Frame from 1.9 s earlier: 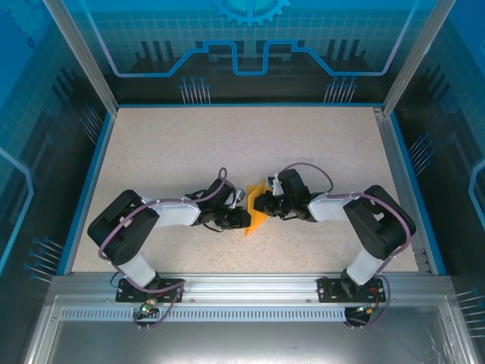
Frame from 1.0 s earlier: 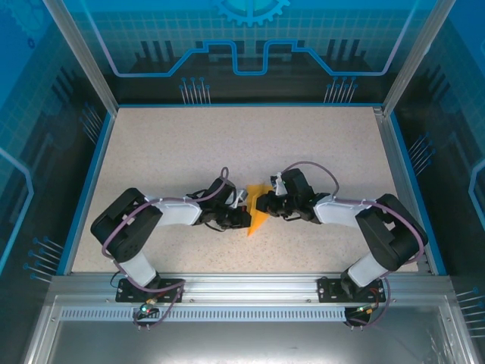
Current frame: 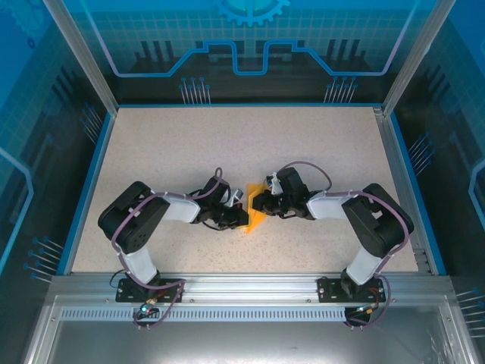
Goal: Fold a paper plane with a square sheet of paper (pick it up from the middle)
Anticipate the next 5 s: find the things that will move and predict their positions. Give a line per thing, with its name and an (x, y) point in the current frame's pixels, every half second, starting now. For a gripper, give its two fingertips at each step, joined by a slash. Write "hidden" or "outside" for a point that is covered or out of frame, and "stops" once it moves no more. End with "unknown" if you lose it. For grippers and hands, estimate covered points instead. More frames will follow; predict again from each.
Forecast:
robot's left gripper: (249, 224)/(249, 224) (249, 224)/(249, 224) (249, 224)/(249, 224) (249, 224)/(250, 224) (249, 224)/(249, 224) (249, 224)/(250, 223) (248, 225)/(249, 224) (247, 227)/(249, 226) (245, 229)/(247, 229) (240, 224)/(243, 224) (252, 216)/(254, 215)

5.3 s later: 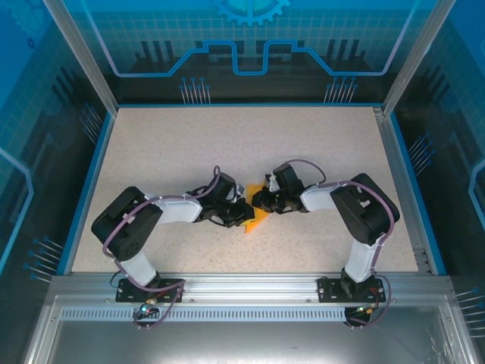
robot's left gripper: (253, 220)/(255, 219) (250, 226)/(252, 225) (243, 234)/(245, 233) (250, 223)/(252, 222) (251, 230)/(253, 229) (246, 233)/(248, 233) (238, 230)/(240, 230) (253, 215)/(255, 214) (250, 221)/(251, 221) stops
robot's right gripper: (252, 204)/(254, 205) (252, 205)/(254, 206) (252, 205)/(254, 206) (252, 205)/(254, 206) (252, 205)/(254, 206) (252, 205)/(254, 206) (252, 204)/(254, 205) (252, 204)/(254, 205) (252, 204)/(254, 205) (256, 191)/(256, 191) (253, 203)/(253, 203)

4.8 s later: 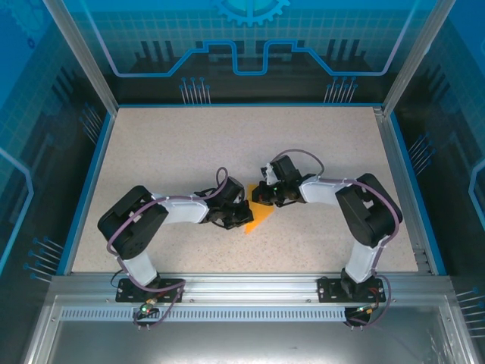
robot's right gripper: (252, 200)/(252, 200) (254, 203)/(254, 203) (256, 196)/(257, 196) (262, 186)/(263, 186) (269, 177)/(270, 178) (255, 191)/(256, 191) (259, 198)/(259, 198) (268, 186)/(268, 186) (269, 175)/(270, 175) (257, 190)/(257, 191) (254, 195)/(254, 195)

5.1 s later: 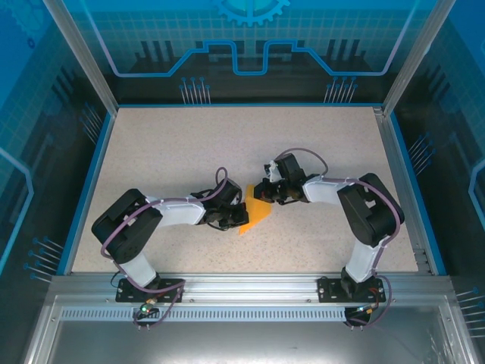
robot's left gripper: (245, 222)/(246, 222) (245, 223)/(245, 222) (242, 212)/(244, 211) (252, 216)/(253, 214) (246, 225)/(248, 224) (232, 241)/(235, 240) (233, 214)/(239, 212) (239, 207)/(246, 206) (239, 210)/(246, 209) stops
robot's right gripper: (253, 196)/(253, 196) (254, 203)/(254, 203) (254, 203)/(254, 203) (254, 203)/(254, 203) (254, 203)/(254, 203) (253, 203)/(254, 203) (258, 194)/(263, 195) (267, 207)/(273, 210) (266, 209)/(272, 212) (264, 208)/(270, 211) (255, 200)/(261, 204)

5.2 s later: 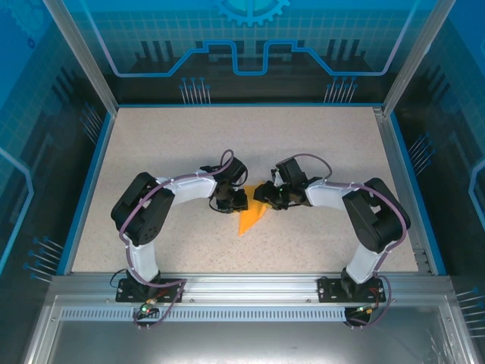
orange folded paper: (254, 205) (254, 205) (254, 205) (254, 205) (254, 203) (253, 201) (253, 199) (273, 189) (250, 205) (242, 209) (242, 209)
robot's left gripper: (239, 211)/(244, 210) (239, 211)/(243, 210) (239, 211)/(243, 210) (239, 211)/(243, 210) (239, 211)/(243, 210) (238, 212)/(243, 211) (234, 211)/(239, 210) (209, 200)/(215, 198) (182, 206)/(191, 199) (183, 207)/(194, 199) (206, 209)/(217, 202)
robot's right gripper: (255, 198)/(262, 202) (258, 199)/(265, 203) (260, 206)/(267, 210) (257, 209)/(264, 213) (254, 204)/(260, 208) (252, 202)/(257, 205) (252, 199)/(253, 199) (275, 177)/(276, 177) (247, 202)/(252, 199) (238, 192)/(248, 190) (240, 202)/(242, 202)

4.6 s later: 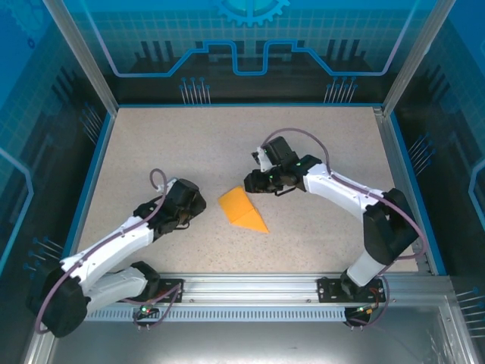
orange folded paper: (242, 209) (242, 209) (251, 212) (252, 211) stops
robot's left gripper: (188, 209)/(199, 201) (208, 209)/(220, 203) (215, 210)/(226, 204) (222, 212)/(233, 205) (227, 209)/(237, 202) (229, 209)/(240, 202) (233, 211)/(243, 204) (237, 211)/(246, 204) (240, 208)/(248, 202) (242, 208)/(249, 201) (244, 204)/(248, 200)
robot's right gripper: (245, 188)/(251, 188) (241, 202)/(243, 202) (256, 205)/(258, 206) (262, 197)/(264, 197) (258, 214)/(259, 214) (264, 220)/(265, 220) stops

